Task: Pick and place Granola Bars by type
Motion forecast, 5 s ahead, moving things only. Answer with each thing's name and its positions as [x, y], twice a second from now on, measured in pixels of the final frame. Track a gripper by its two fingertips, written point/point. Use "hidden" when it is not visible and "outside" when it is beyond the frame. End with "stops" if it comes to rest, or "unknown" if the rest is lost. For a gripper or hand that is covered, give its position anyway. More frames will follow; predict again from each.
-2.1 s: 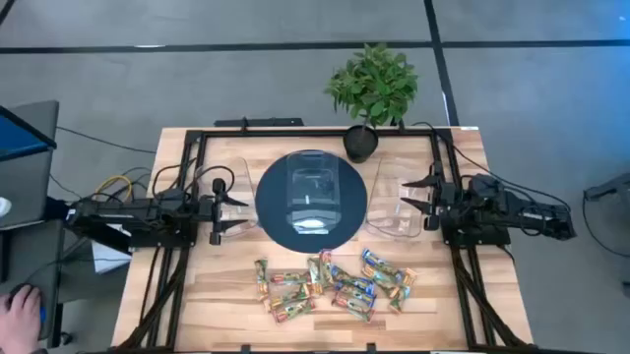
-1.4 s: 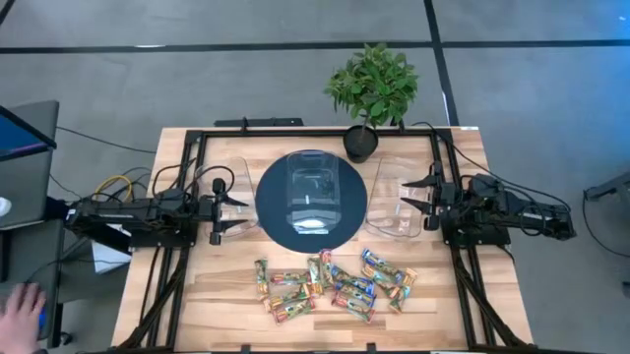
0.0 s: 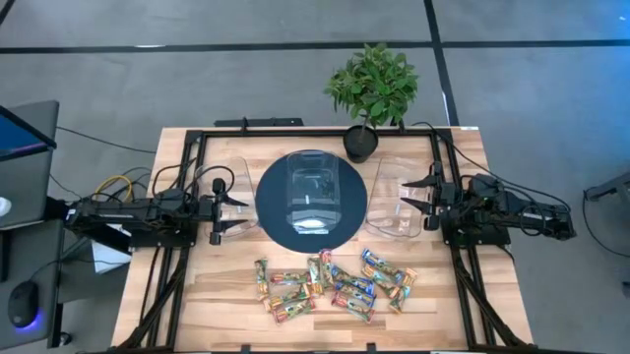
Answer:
robot's left gripper: [249, 206]/[248, 220] [249, 206]/[248, 220] [249, 206]/[248, 220] [249, 209]/[247, 222] [245, 191]/[246, 202] [236, 175]/[238, 186] [243, 201]/[242, 215] [244, 209]/[240, 223] stops
robot's right gripper: [400, 198]/[401, 186] [400, 198]/[401, 186] [400, 198]/[401, 186] [405, 196]/[404, 184] [413, 182]/[412, 172] [418, 205]/[414, 191] [371, 253]/[368, 245] [386, 271]/[386, 264] [398, 289]/[403, 286] [403, 288]/[409, 286] [399, 294]/[411, 289]

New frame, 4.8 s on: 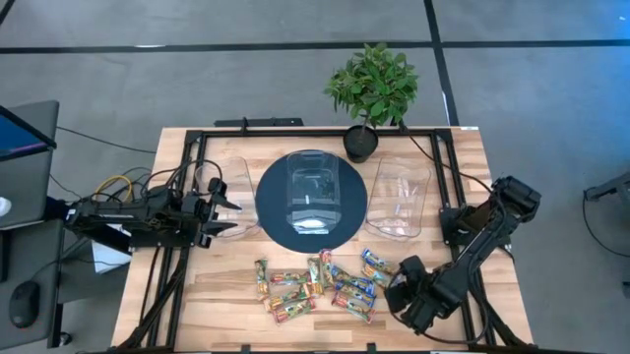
orange granola bar: hidden hidden hidden hidden hidden hidden hidden hidden [384, 204] [365, 200] [346, 194]
robot's right gripper: [402, 290]/[410, 286] [400, 294]/[417, 288] [399, 293]/[416, 288] [400, 298]/[414, 293] [404, 301]/[407, 300] [393, 292]/[395, 291] [387, 229]/[389, 227] [384, 208]/[386, 207] [382, 202]/[385, 201] [351, 201]/[353, 199] [313, 176]/[315, 174]

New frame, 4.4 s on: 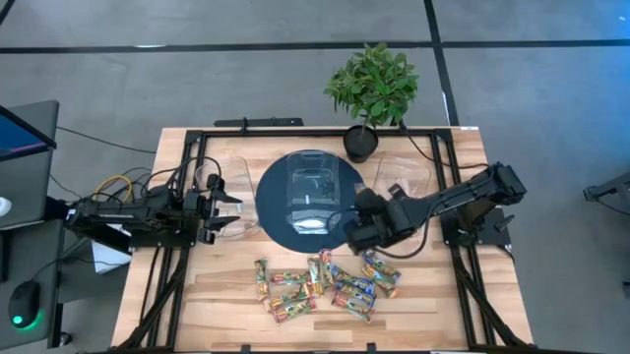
orange granola bar: [368, 202] [350, 195] [332, 188] [317, 183] stops
robot's left gripper: [243, 202]/[241, 217] [243, 200]/[241, 215] [243, 199]/[242, 214] [243, 199]/[242, 214] [244, 200]/[242, 214] [243, 200]/[242, 214] [242, 216]/[237, 231] [252, 221]/[248, 237] [287, 246]/[280, 260] [291, 271]/[286, 283] [292, 271]/[289, 284]
robot's right gripper: [364, 203]/[366, 201] [317, 179]/[318, 177] [314, 178]/[316, 176] [311, 183]/[318, 173] [350, 231]/[357, 218] [367, 280]/[374, 269] [373, 275]/[379, 268] [375, 281]/[380, 273] [374, 275]/[379, 267] [389, 281]/[394, 273] [391, 284]/[395, 275]

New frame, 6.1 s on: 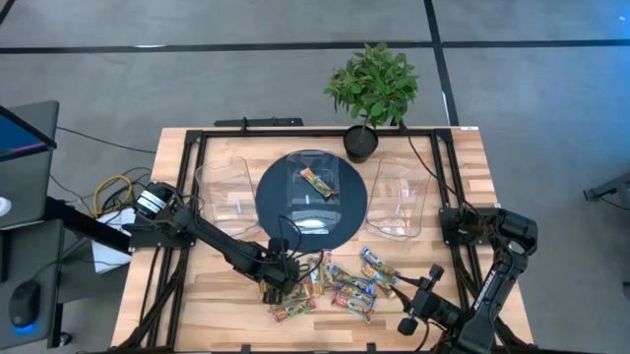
pink granola bar: [290, 278] [295, 277] [294, 267] hidden [279, 204] [282, 184] [294, 180] [256, 183] [238, 185] [234, 191] [237, 201]
robot's left gripper: [288, 267]/[287, 278] [288, 269]/[288, 274] [293, 257]/[292, 262] [263, 217]/[264, 221] [261, 204]/[263, 208] [267, 175]/[270, 178] [280, 175]/[281, 180] [244, 182]/[246, 187] [224, 185]/[227, 189] stops

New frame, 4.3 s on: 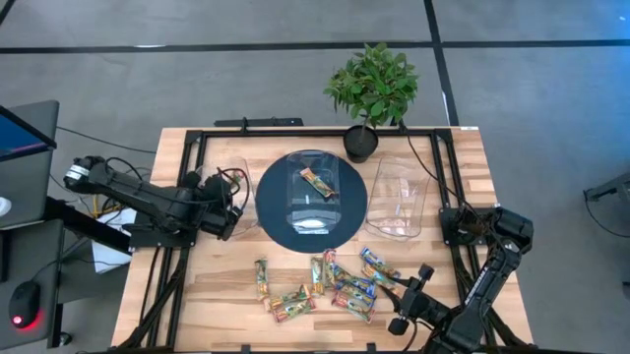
pink granola bar: [232, 187] [236, 197] [239, 206] stops
robot's left gripper: [225, 187]/[228, 190] [224, 189]/[228, 191] [224, 189]/[231, 195] [262, 216]/[265, 227] [261, 238]/[263, 249] stops
robot's right gripper: [381, 284]/[386, 276] [381, 285]/[386, 276] [381, 285]/[385, 277] [377, 278]/[383, 270] [373, 272]/[379, 266] [374, 265]/[380, 260] [377, 265]/[382, 262] [376, 268]/[381, 264] [378, 270]/[387, 264] [376, 272]/[388, 265] [380, 271]/[384, 268]

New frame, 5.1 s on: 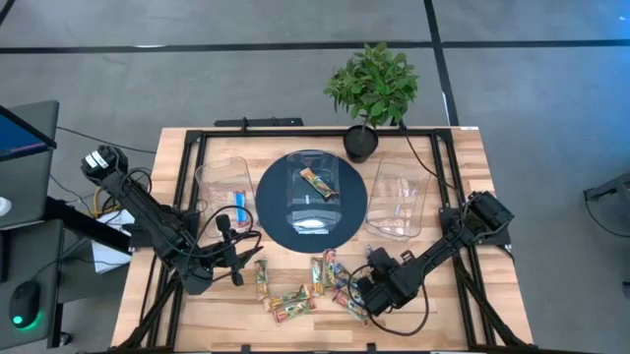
blue granola bar: [380, 265] [369, 266] [379, 245] [386, 226] [398, 204] [405, 191] hidden [401, 196] stops
robot's left gripper: [261, 235]/[263, 246] [261, 235]/[263, 246] [261, 235]/[263, 246] [261, 235]/[263, 246] [262, 231]/[265, 242] [263, 228]/[266, 238] [263, 228]/[266, 238] [266, 240]/[267, 251] [274, 269]/[272, 280] [286, 290]/[283, 301] [293, 292]/[290, 302]
robot's right gripper: [380, 271]/[383, 269] [368, 270]/[370, 268] [376, 244]/[378, 243] [386, 226]/[388, 225] [406, 204]/[409, 203] [407, 188]/[411, 187] [401, 192]/[411, 189] [384, 217]/[393, 209] [384, 266]/[388, 254] [384, 278]/[387, 267] [384, 279]/[387, 268]

